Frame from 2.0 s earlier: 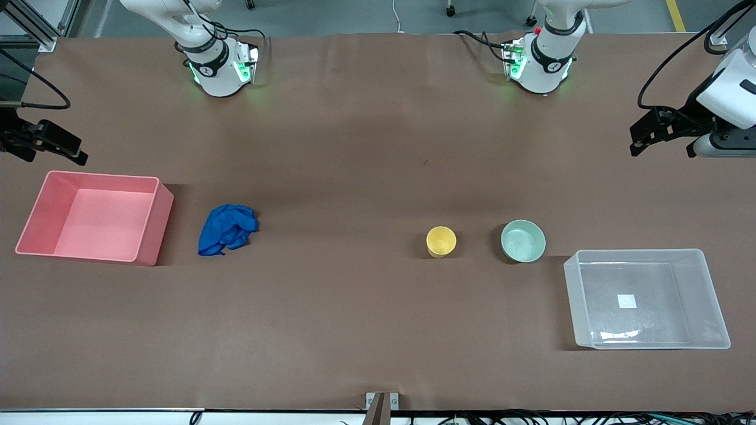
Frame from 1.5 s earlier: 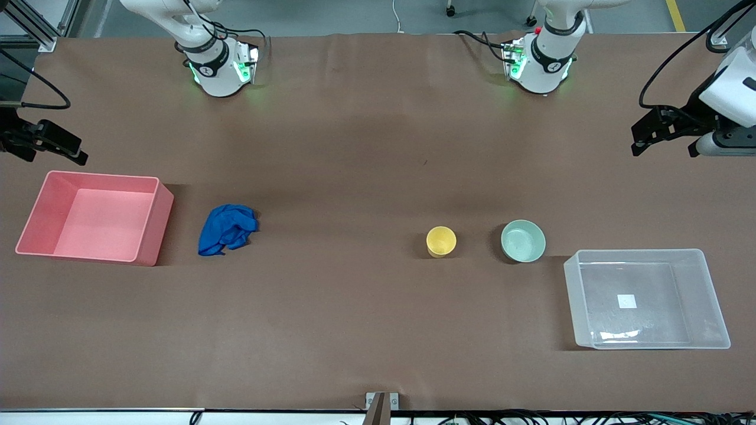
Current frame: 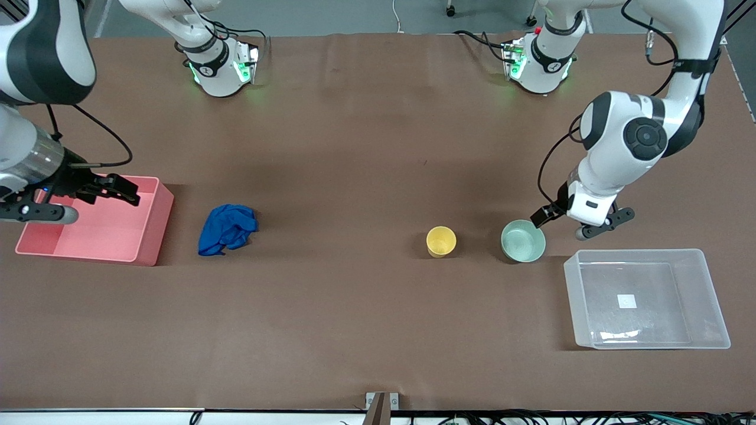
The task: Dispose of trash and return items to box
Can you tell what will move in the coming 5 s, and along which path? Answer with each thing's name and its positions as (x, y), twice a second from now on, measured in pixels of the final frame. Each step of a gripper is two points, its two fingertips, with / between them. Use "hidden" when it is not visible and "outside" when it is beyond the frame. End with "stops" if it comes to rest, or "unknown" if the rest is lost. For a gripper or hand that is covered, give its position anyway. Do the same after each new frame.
blue crumpled cloth: (228, 229) (228, 229) (228, 229) (228, 229) (228, 229) (228, 228) (225, 227) (196, 223) (167, 218) (140, 214) (130, 222)
mint green bowl: (522, 241) (522, 241) (522, 241) (528, 243) (562, 257) (597, 272) (628, 285) (620, 288) (613, 291) (606, 294) (606, 294)
robot's left gripper: (536, 226)/(565, 213) (536, 235)/(558, 223) (532, 234)/(548, 225) (534, 234)/(538, 231) (554, 243)/(555, 243) (632, 263)/(633, 262) (647, 288)/(647, 288) (626, 295)/(628, 295) (629, 299)/(649, 300) (599, 285)/(634, 281) (506, 263)/(538, 251)
robot's right gripper: (96, 200)/(136, 202) (132, 218)/(168, 218) (173, 236)/(205, 236) (194, 238)/(224, 237) (202, 236)/(231, 235) (215, 235)/(233, 234) (223, 235)/(224, 235) (195, 234)/(196, 234) (140, 215)/(141, 215) (116, 206)/(118, 206) (91, 203)/(92, 203)

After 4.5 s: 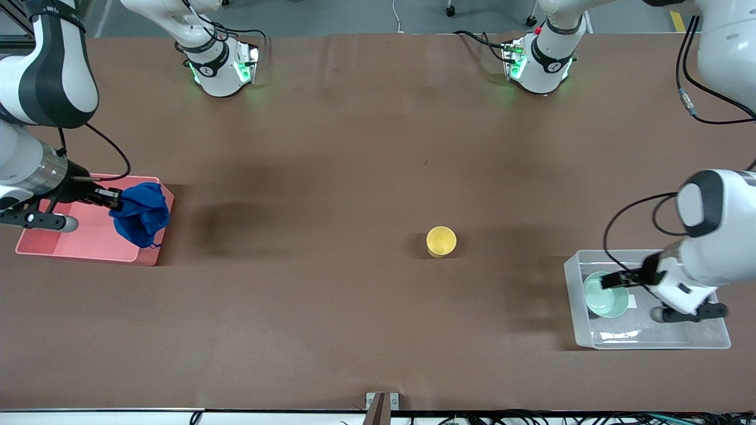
blue crumpled cloth: (141, 214) (130, 221) (120, 229) stops
yellow cup: (441, 242) (441, 242) (441, 242) (440, 244) (465, 255) (541, 278) (584, 283) (615, 281) (614, 282) (610, 286) (608, 287)
robot's left gripper: (604, 286)/(639, 282) (512, 265)/(545, 253) (456, 251)/(482, 237) (441, 243)/(457, 234) (453, 249)/(454, 248) (552, 278)/(553, 277) (626, 284)/(627, 283) (646, 281)/(648, 281) (625, 284)/(626, 284) (620, 288)/(624, 288) (625, 294)/(653, 293)
robot's right gripper: (118, 206)/(119, 207) (92, 202)/(94, 203) (82, 204)/(83, 205) (78, 209)/(95, 210) (59, 217)/(93, 218) (46, 205)/(86, 206) (40, 170)/(85, 170) (27, 157)/(77, 157) (25, 154)/(77, 154) (35, 154)/(86, 154) (36, 156)/(86, 156)

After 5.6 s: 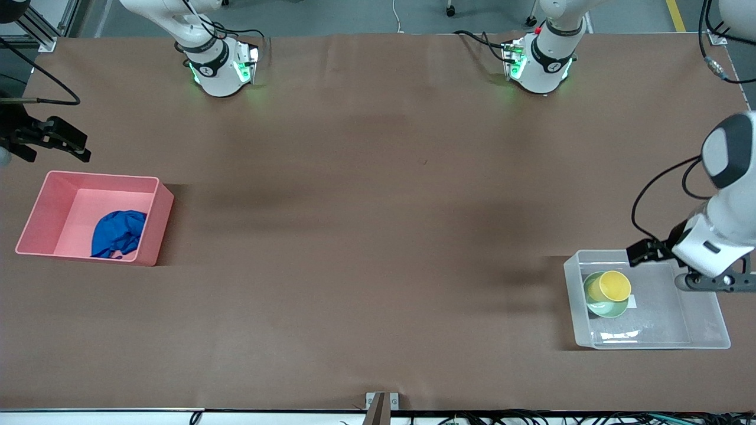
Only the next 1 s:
robot's left gripper: (632, 262)/(677, 263) (651, 211)/(702, 209) (641, 175)/(694, 174)

